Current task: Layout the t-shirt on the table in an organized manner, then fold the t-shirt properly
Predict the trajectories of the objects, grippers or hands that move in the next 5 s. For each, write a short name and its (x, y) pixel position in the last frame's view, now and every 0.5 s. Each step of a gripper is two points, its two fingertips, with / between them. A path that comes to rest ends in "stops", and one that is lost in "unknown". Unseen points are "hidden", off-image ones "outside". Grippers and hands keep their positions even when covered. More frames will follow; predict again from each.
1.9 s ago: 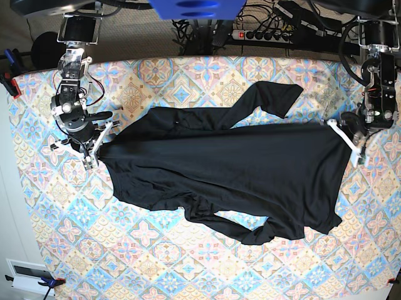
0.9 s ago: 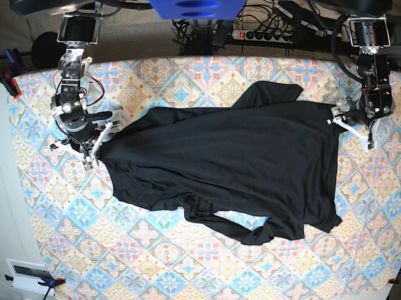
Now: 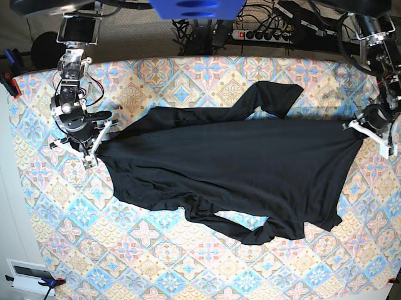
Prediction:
robot's left gripper: (357, 137)/(356, 137) (363, 127)/(360, 127) (352, 125)/(345, 127) (333, 144)/(326, 147) (338, 157)/(332, 161) (344, 175)/(338, 179) (342, 169)/(334, 171) (327, 157)/(319, 159) (324, 157)/(316, 159) (323, 156)/(315, 158) (320, 156)/(312, 157)
robot's right gripper: (93, 150)/(92, 150) (95, 147)/(94, 147) (94, 145)/(93, 146) (93, 146)/(92, 147) (93, 159)/(86, 161) (113, 150)/(107, 153) (108, 178)/(101, 181) (121, 191)/(112, 195) (131, 186)/(120, 191) (122, 191)/(107, 194) (123, 186)/(107, 190)

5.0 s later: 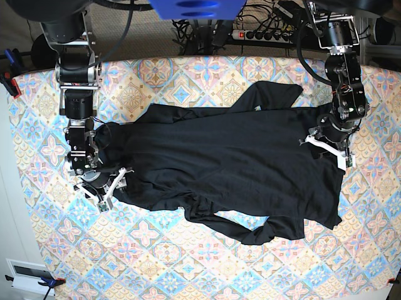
black long-sleeved t-shirt: (237, 159) (237, 159) (231, 162) (201, 177) stops
robot's left gripper: (320, 156)/(312, 157) (320, 153)/(312, 155) (320, 153)/(312, 155) (313, 149)/(305, 151) (299, 135)/(290, 133) (286, 121)/(277, 119) (274, 106)/(271, 105) (307, 109)/(307, 109) (357, 99)/(356, 99) (326, 94)/(317, 94) (324, 95)/(313, 94)
robot's right gripper: (123, 186)/(107, 190) (135, 184)/(130, 185) (113, 207)/(112, 207) (65, 240)/(59, 238) (78, 210)/(69, 208) (88, 195)/(78, 195) (79, 167)/(70, 166) (82, 157)/(72, 157) (84, 152)/(74, 152) (89, 148)/(79, 148) (91, 177)/(75, 177)

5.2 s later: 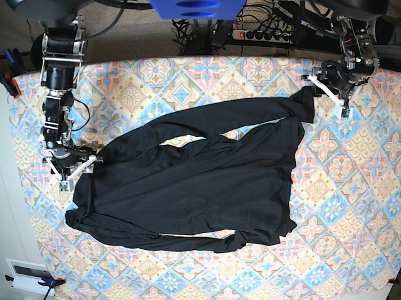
black long-sleeved t-shirt: (199, 179) (196, 177) (194, 176) (192, 175) (192, 175) (192, 175) (192, 175) (192, 175) (192, 175) (192, 176) (209, 175)
robot's left gripper: (325, 95)/(313, 94) (324, 96)/(313, 95) (325, 101)/(314, 100) (329, 133)/(317, 133) (306, 139)/(296, 141) (288, 140)/(283, 140) (347, 158)/(346, 158) (323, 140)/(318, 141) (292, 135)/(281, 137) (270, 145)/(269, 146) (338, 164)/(337, 164)
robot's right gripper: (91, 175)/(74, 175) (106, 173)/(98, 173) (85, 163)/(85, 163) (75, 153)/(75, 153) (78, 155)/(71, 155) (78, 155)/(71, 155) (78, 154)/(71, 155) (84, 154)/(77, 154) (84, 154)/(77, 155) (84, 154)/(77, 155) (84, 151)/(77, 151)

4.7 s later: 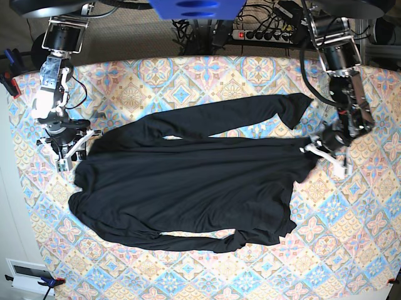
black long-sleeved t-shirt: (194, 176) (219, 174) (219, 174) (218, 173) (216, 172) (213, 170) (202, 166) (197, 163) stops
robot's left gripper: (303, 156)/(302, 157) (351, 161)/(350, 161) (343, 147)/(342, 148) (343, 147)/(342, 147) (343, 147)/(342, 148) (332, 146)/(331, 146) (320, 143)/(319, 143) (327, 130)/(319, 133) (327, 106)/(318, 109) (326, 122)/(319, 124) (323, 120)/(316, 122)
robot's right gripper: (84, 154)/(77, 155) (90, 153)/(83, 154) (117, 156)/(102, 160) (130, 167)/(116, 167) (127, 163)/(120, 162) (84, 147)/(83, 147) (55, 132)/(53, 131) stops

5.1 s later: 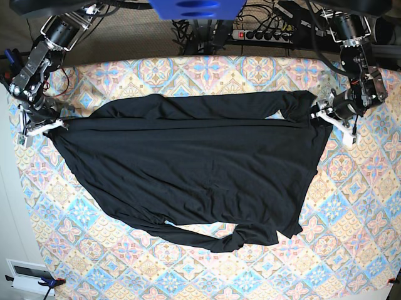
robot's left gripper: (320, 121)/(313, 123) (324, 121)/(318, 123) (338, 136)/(338, 136) (367, 141)/(367, 141) (327, 131)/(327, 131) (294, 131)/(284, 130) (284, 129)/(273, 127) (321, 139)/(321, 140) (334, 127)/(333, 127) (340, 118)/(331, 120) (338, 103)/(326, 105)
robot's right gripper: (54, 132)/(53, 131) (55, 132)/(53, 132) (54, 132)/(53, 132) (54, 131)/(53, 131) (63, 134)/(62, 133) (63, 134)/(61, 133) (62, 136)/(61, 135) (63, 135)/(61, 135) (61, 137)/(59, 137) (63, 134)/(61, 133) (63, 133)/(62, 132)

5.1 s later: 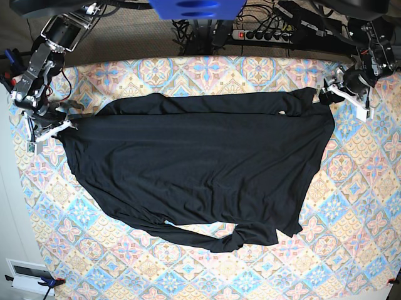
black long-sleeved t-shirt: (199, 160) (199, 160) (199, 160) (197, 159) (195, 159) (193, 159) (191, 161) (189, 162) stops
robot's left gripper: (333, 100)/(322, 103) (306, 100)/(294, 101) (292, 86)/(291, 86) (296, 81)/(296, 81) (347, 107)/(346, 107) (348, 132)/(348, 131) (308, 147)/(308, 146) (293, 118)/(293, 118) (315, 110)/(303, 105) (326, 109)/(315, 106) (321, 99)/(310, 97)
robot's right gripper: (63, 132)/(61, 132) (63, 133)/(62, 132) (63, 134)/(62, 133) (62, 135)/(61, 135) (59, 132)/(58, 131) (43, 124)/(42, 124) (47, 125)/(45, 124) (49, 125)/(48, 124) (51, 122)/(49, 121) (62, 137)/(51, 136) (86, 122)/(74, 125)

